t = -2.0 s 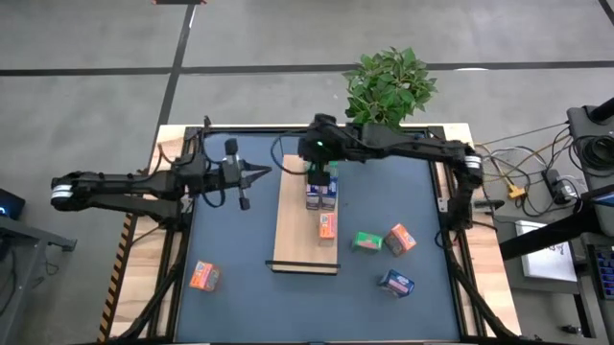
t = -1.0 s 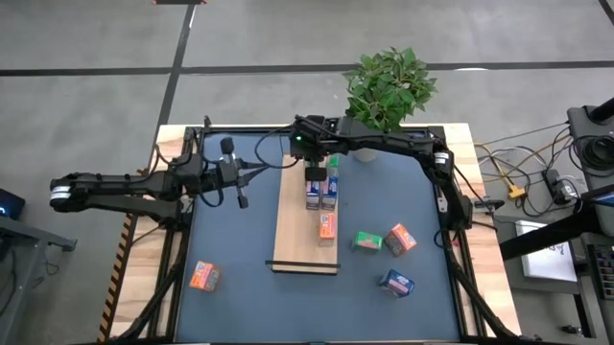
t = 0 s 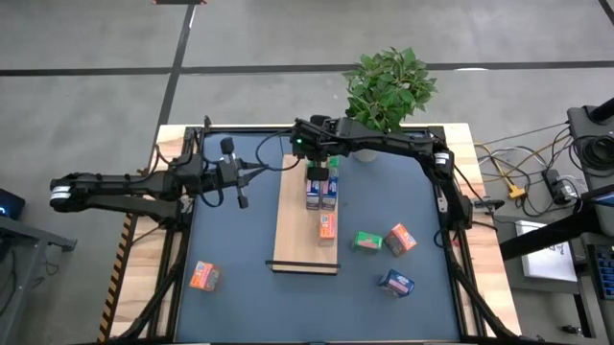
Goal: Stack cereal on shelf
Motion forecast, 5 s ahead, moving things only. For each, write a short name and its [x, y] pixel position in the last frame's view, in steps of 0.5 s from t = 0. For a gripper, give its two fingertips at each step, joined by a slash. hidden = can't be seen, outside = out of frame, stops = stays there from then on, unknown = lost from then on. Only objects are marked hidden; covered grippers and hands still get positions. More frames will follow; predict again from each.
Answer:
robot's right gripper: [311, 150]/[311, 150] [302, 155]/[302, 155] [302, 160]/[302, 160] [304, 157]/[304, 157] [305, 147]/[305, 147] [308, 146]/[308, 146] [309, 146]/[309, 146] [302, 157]/[302, 157] [306, 159]/[306, 159] [308, 152]/[308, 152] [316, 157]/[316, 157]

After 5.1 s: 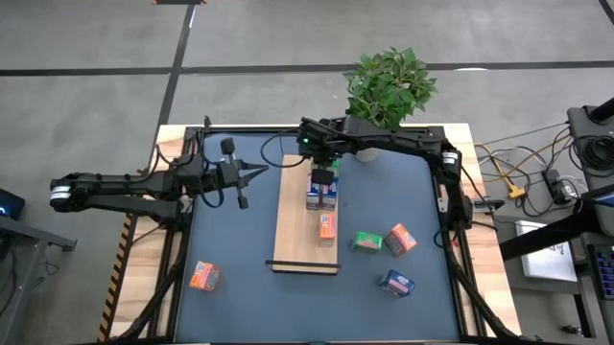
robot's right gripper: [316, 157]/[316, 157] [315, 158]/[315, 158] [313, 158]/[313, 158] [305, 149]/[305, 149] [307, 143]/[307, 143] [309, 144]/[309, 144] [308, 144]/[308, 144] [305, 158]/[305, 158] stops

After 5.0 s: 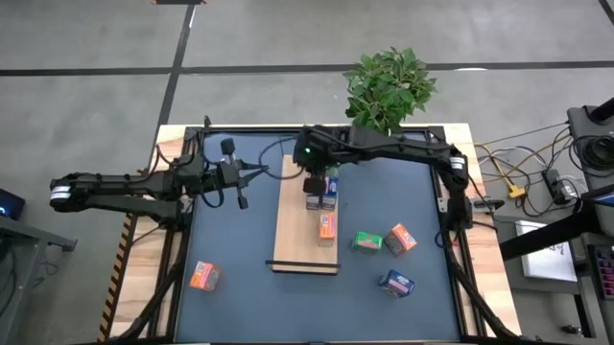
green cereal box: [366, 242] hidden hidden [366, 242] [366, 242] [366, 242] [366, 242] [366, 244] [366, 244] [366, 244] [351, 231]
robot's right gripper: [304, 164]/[304, 164] [317, 226]/[317, 226] [347, 262]/[347, 262] [361, 249]/[362, 247] [365, 247]/[370, 233] [366, 252]/[372, 231] [365, 252]/[372, 232] [365, 254]/[371, 234] [364, 253]/[368, 238] [364, 250]/[367, 241] [366, 245]/[369, 238]

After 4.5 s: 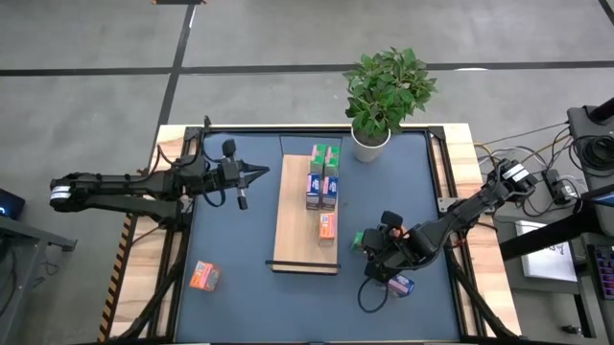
green cereal box: [366, 244] [351, 231] [337, 218] [319, 206] [291, 202] hidden hidden hidden [288, 200] stops
robot's left gripper: [269, 169]/[269, 169] [269, 169]/[269, 169] [269, 169]/[269, 169] [265, 167]/[265, 167] [255, 166]/[255, 166] [252, 167]/[252, 167] [252, 167]/[252, 167] [252, 167]/[252, 167] [254, 175]/[254, 175] [261, 187]/[261, 187] [274, 207]/[274, 207]
robot's right gripper: [364, 250]/[367, 241] [366, 245]/[369, 238] [363, 225]/[367, 218] [329, 207]/[332, 199] [291, 206]/[292, 198] [285, 200]/[287, 194] [285, 202]/[288, 192] [285, 202]/[289, 188] [294, 215]/[295, 206] [305, 227]/[305, 223] [320, 222]/[320, 219]

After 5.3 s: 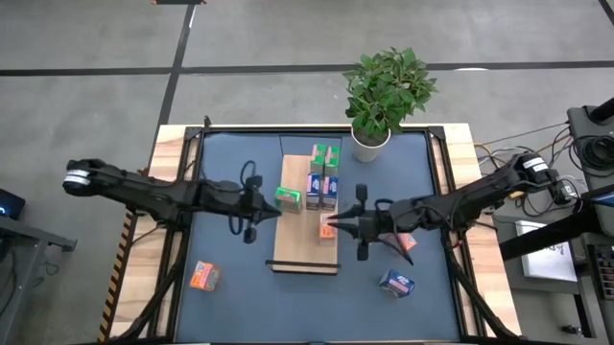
green cereal box: [288, 200] [291, 196] [291, 196] [292, 196] [292, 194] [291, 184] [290, 173] stops
robot's left gripper: [281, 214]/[281, 214] [280, 197]/[280, 197] [279, 196]/[279, 196] [289, 202]/[289, 202] [290, 189]/[290, 189] [290, 179]/[290, 179] [291, 164]/[291, 164] [289, 168]/[289, 168] [278, 168]/[278, 168] [285, 164]/[285, 164] [284, 172]/[284, 172]

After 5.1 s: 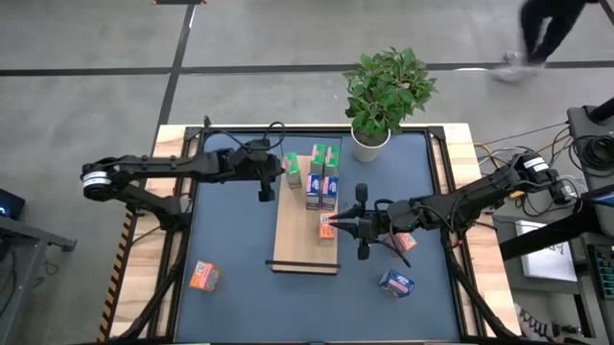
robot's left gripper: [284, 172]/[284, 172] [285, 160]/[285, 160] [292, 160]/[292, 160] [290, 156]/[290, 156] [278, 155]/[278, 155] [285, 149]/[285, 149] [281, 161]/[281, 161] [285, 167]/[285, 167] [294, 173]/[294, 173] [290, 167]/[290, 167] [290, 167]/[290, 167]

